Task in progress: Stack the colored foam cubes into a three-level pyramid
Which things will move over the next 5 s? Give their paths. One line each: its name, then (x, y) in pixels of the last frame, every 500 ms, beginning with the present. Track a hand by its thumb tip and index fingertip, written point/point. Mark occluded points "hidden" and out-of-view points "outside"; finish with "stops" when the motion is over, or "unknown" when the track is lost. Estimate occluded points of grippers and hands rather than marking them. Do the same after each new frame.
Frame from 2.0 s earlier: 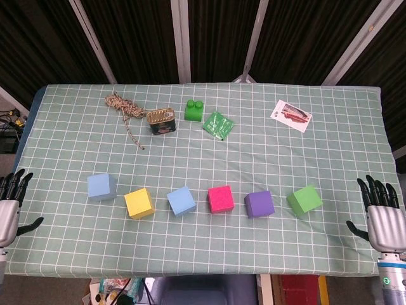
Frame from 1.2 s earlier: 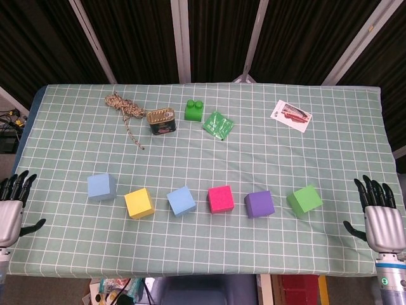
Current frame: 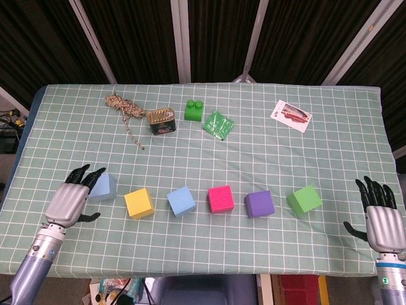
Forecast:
yellow foam cube: (140, 203) (140, 203) (140, 203) (144, 201) (154, 194) (164, 182) (173, 180) (169, 180) stops
light blue foam cube: (181, 201) (181, 201) (181, 201) (181, 201) (181, 201) (187, 201) (192, 201) stops
left robot hand: (100, 213)/(105, 168) (132, 219)/(141, 176) (140, 219)/(148, 177) (146, 213)/(155, 173) (154, 206)/(165, 167) (166, 194)/(178, 158) (175, 192)/(190, 158) (173, 190)/(187, 153) (158, 188)/(170, 147) (160, 200)/(177, 158) (174, 212)/(195, 174)

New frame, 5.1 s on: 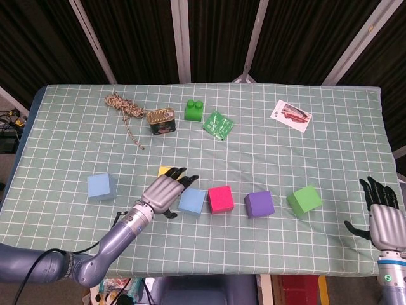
light blue foam cube: (192, 201) (192, 201) (193, 201) (197, 191) (195, 183) (193, 181) (192, 181) stops
left robot hand: (177, 215)/(199, 177) (186, 215)/(209, 178) (193, 212)/(214, 174) (198, 202)/(215, 164) (196, 194)/(211, 156) (194, 192)/(209, 154) (193, 192)/(208, 154) (192, 191)/(207, 153) (188, 196)/(204, 159) (187, 196)/(204, 159) (187, 194)/(202, 156)

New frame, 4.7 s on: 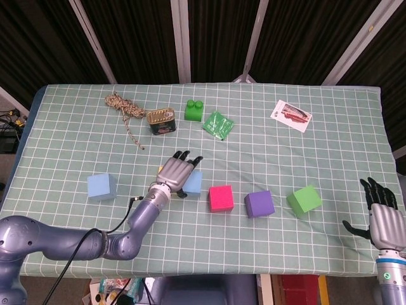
left robot hand: (187, 195)/(202, 157) (186, 193)/(201, 155) (185, 194)/(200, 155) (178, 191)/(194, 151) (148, 180)/(163, 139) (138, 183)/(149, 144) (113, 187)/(115, 144) (90, 189)/(82, 140) (83, 184)/(72, 133) (74, 177)/(56, 126) (75, 177)/(58, 125)
right robot hand: (343, 221)/(360, 180) (343, 221)/(360, 180) (343, 222)/(360, 180) (343, 222)/(360, 180) (342, 222)/(358, 181) (341, 223)/(357, 182) (335, 221)/(349, 179) (324, 215)/(336, 171) (265, 194)/(259, 147) (220, 212)/(204, 168) (221, 213)/(207, 171)

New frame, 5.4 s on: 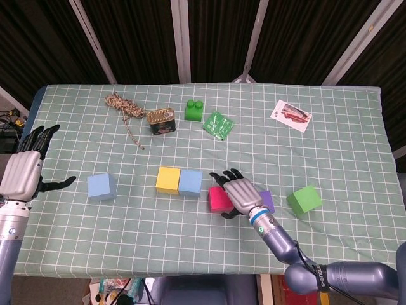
red foam cube: (221, 199) (221, 199) (222, 199) (224, 193) (225, 189) (224, 187) (221, 187) (218, 187) (215, 186) stops
right robot hand: (221, 214)/(210, 173) (223, 213)/(212, 173) (222, 211)/(214, 171) (224, 204)/(218, 165) (225, 200)/(221, 161) (224, 198)/(220, 159) (221, 197)/(218, 158) (218, 197)/(214, 158) (215, 197)/(211, 158) stops

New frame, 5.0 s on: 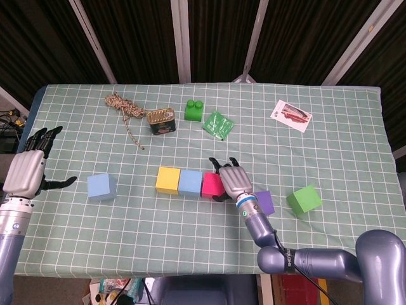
left robot hand: (76, 177)/(62, 127) (76, 178)/(62, 127) (76, 177)/(62, 127) (77, 178)/(62, 127) (77, 178)/(62, 127) (77, 178)/(63, 127) (77, 178)/(63, 127) (77, 178)/(63, 127) (77, 178)/(63, 127) (80, 179)/(67, 129) (89, 175)/(85, 131)
right robot hand: (213, 197)/(209, 158) (212, 197)/(209, 159) (211, 200)/(206, 163) (210, 203)/(205, 165) (209, 203)/(205, 166) (209, 203)/(204, 166) (208, 204)/(204, 167) (207, 203)/(203, 166) (214, 200)/(209, 161) (245, 195)/(244, 154) (283, 196)/(287, 154)

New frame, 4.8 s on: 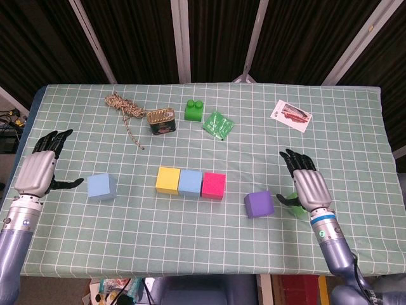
yellow foam cube: (168, 180) (168, 180) (168, 180) (168, 180) (168, 180) (168, 180) (169, 180) (171, 181) (174, 183) stops
light blue foam cube: (190, 183) (190, 183) (190, 183) (190, 183) (190, 183) (190, 183) (191, 183) (192, 184) (195, 185) (198, 186) (199, 186)
left robot hand: (83, 179)/(72, 130) (102, 173)/(106, 137) (125, 177)/(140, 150) (135, 187)/(150, 166) (135, 189)/(149, 170) (137, 192)/(151, 173) (143, 195)/(156, 176) (146, 197)/(159, 178) (148, 199)/(162, 181) (151, 200)/(165, 182) (151, 200)/(166, 182)
right robot hand: (277, 195)/(280, 152) (285, 197)/(291, 154) (285, 196)/(292, 153) (286, 194)/(295, 150) stops

